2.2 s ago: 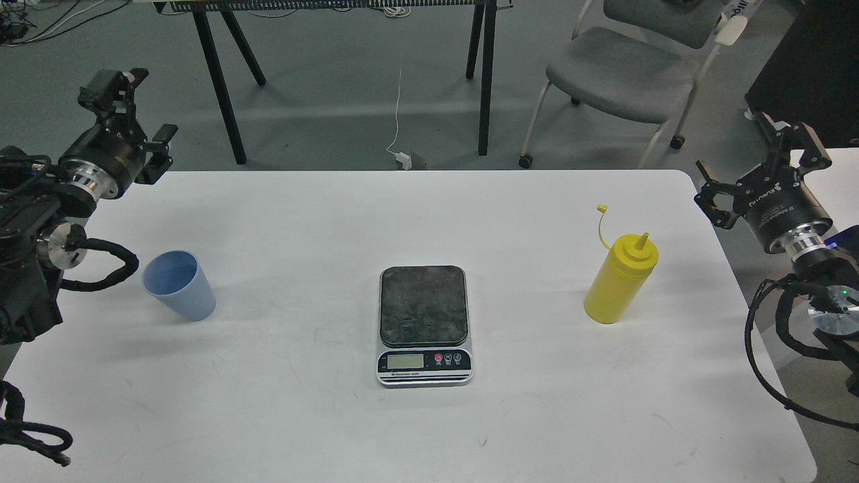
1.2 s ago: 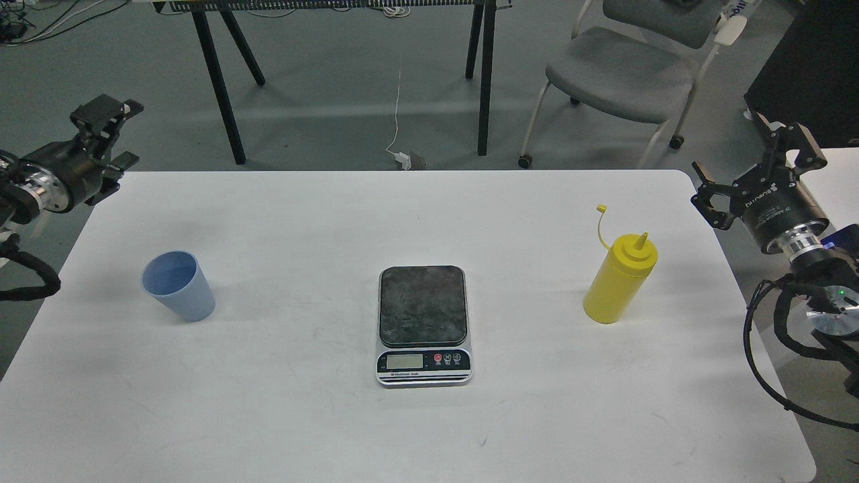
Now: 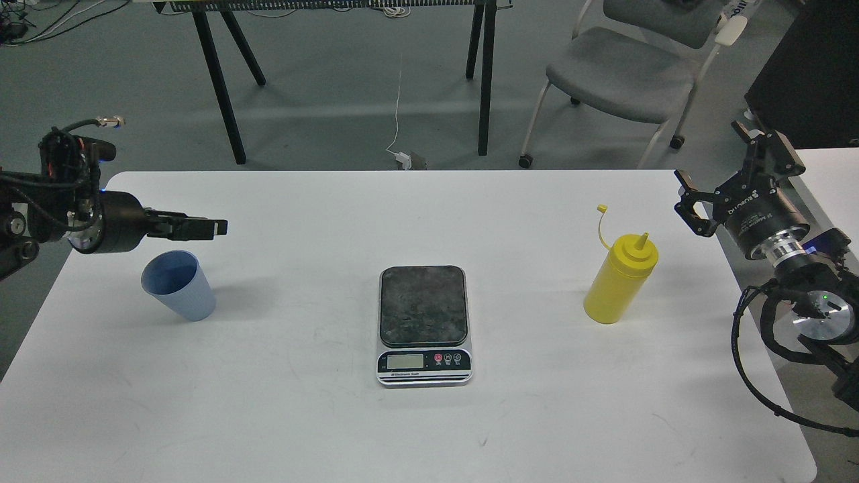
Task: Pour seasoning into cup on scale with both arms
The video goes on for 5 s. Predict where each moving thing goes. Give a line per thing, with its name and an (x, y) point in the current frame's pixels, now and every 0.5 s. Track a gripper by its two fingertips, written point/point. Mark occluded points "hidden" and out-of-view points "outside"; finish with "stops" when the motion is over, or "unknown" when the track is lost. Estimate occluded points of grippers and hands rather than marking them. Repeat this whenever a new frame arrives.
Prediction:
blue plastic cup: (180, 286) (180, 286) (180, 286) (179, 285) (175, 282) (180, 271) (189, 257) (281, 235) (386, 241) (416, 270) (424, 289)
robot's left gripper: (227, 227)/(184, 219) (165, 258)/(118, 248) (164, 261)/(128, 253) (150, 261)/(138, 258) (142, 274)/(136, 272) (148, 258)/(145, 258) (163, 241)/(163, 241) (261, 201)/(260, 201) (390, 219)/(390, 218) (411, 246)/(410, 245) (415, 270)/(414, 268)
robot's right gripper: (735, 124)/(681, 167) (733, 123)/(679, 167) (730, 124)/(676, 167) (726, 126)/(672, 169) (722, 131)/(670, 174) (721, 132)/(669, 175) (722, 132)/(670, 175) (725, 130)/(672, 172) (729, 136)/(675, 178) stops

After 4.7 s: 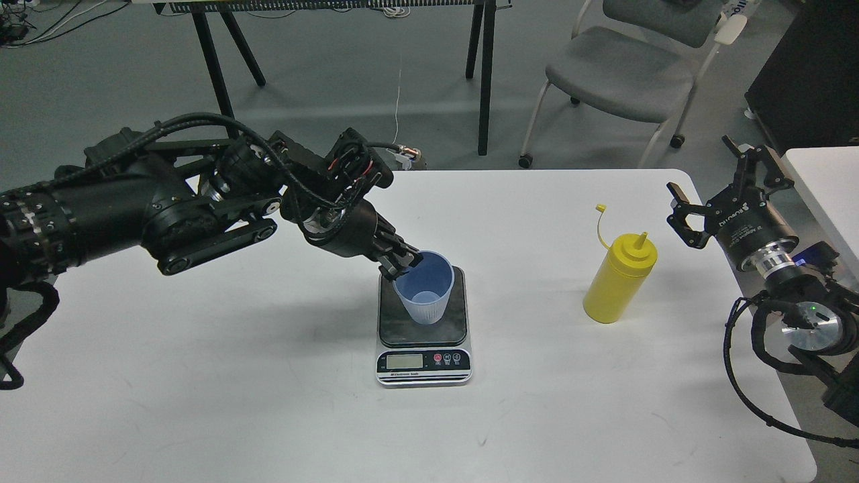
yellow squeeze bottle: (620, 278) (620, 278) (620, 278) (620, 278) (620, 278) (620, 278) (621, 276) (621, 273) (624, 270) (610, 260) (559, 220)
robot's left gripper: (417, 260)/(416, 259) (423, 272)/(410, 253) (447, 214)/(419, 191) outside (130, 15)/(161, 66) (102, 9)/(137, 61) (88, 7)/(124, 60) (81, 6)/(117, 59) stops
robot's right gripper: (726, 139)/(673, 180) (716, 141)/(664, 183) (712, 143)/(661, 185) (807, 222)/(745, 256) (729, 300)/(670, 328) (668, 288)/(612, 311) (645, 270)/(589, 294) (652, 268)/(596, 290) (661, 250)/(604, 270) (624, 250)/(593, 264) (591, 219)/(568, 237)

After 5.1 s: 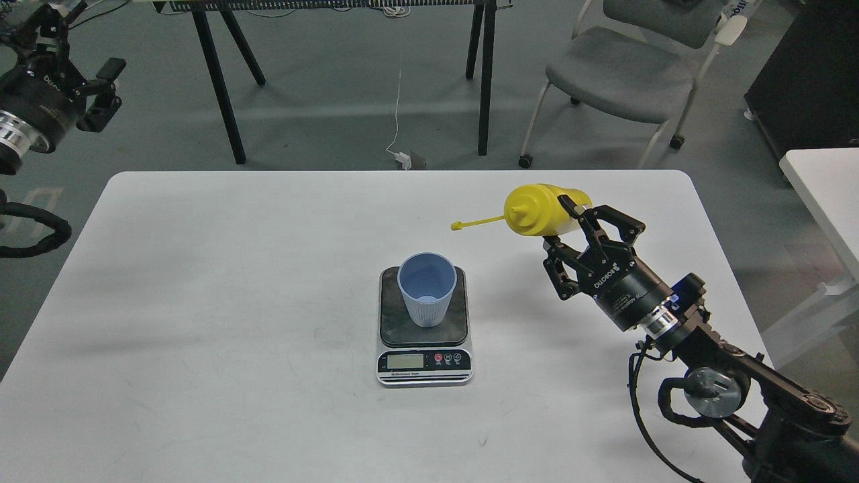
yellow squeeze bottle: (548, 211) (533, 118) (485, 118) (434, 146) (431, 133) (451, 105) (498, 88) (670, 111) (627, 213) (651, 252) (672, 271)
robot's left gripper: (76, 5)/(112, 58) (83, 4)/(120, 57) (94, 7)/(129, 60) stops
robot's right gripper: (564, 198)/(543, 221) (529, 111)/(531, 133) (466, 133)/(486, 135) (422, 165)/(444, 156) (416, 160)/(437, 147) (412, 158)/(434, 146) (488, 82)/(496, 105) (688, 87)/(653, 114) (648, 205)/(615, 219) (671, 253)/(640, 265) (693, 266)/(661, 276)

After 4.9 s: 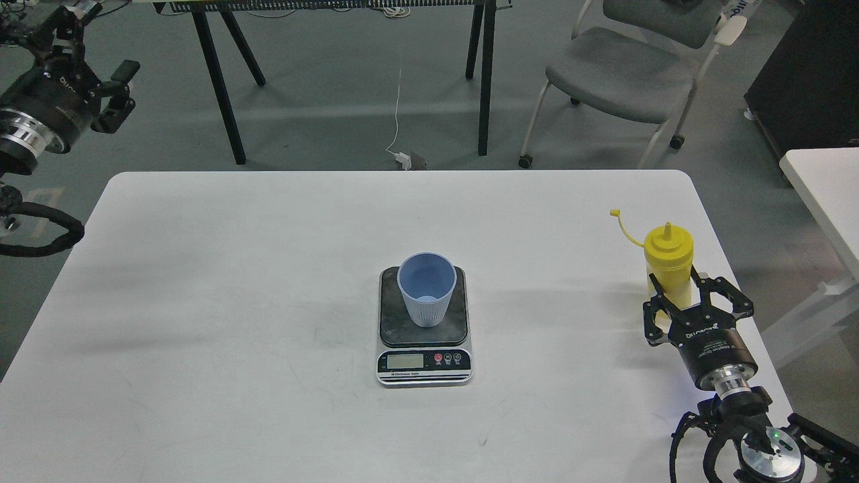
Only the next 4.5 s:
yellow squeeze bottle: (670, 272) (685, 266) (652, 265) (636, 267) (646, 269) (656, 272) stops
robot's left gripper: (92, 7)/(128, 61) (97, 9)/(131, 62) (96, 7)/(131, 61) (97, 7)/(131, 60) (96, 6)/(131, 60) (89, 3)/(125, 58) outside/(124, 54) outside/(135, 49) outside/(135, 34) outside/(126, 29)
robot's right gripper: (688, 263)/(656, 274) (702, 258)/(668, 269) (671, 252)/(639, 261) (655, 268)/(608, 281) (670, 274)/(614, 288) (707, 285)/(649, 300) (773, 311)/(713, 332) outside/(799, 143) (670, 11)/(626, 74) outside/(612, 59)

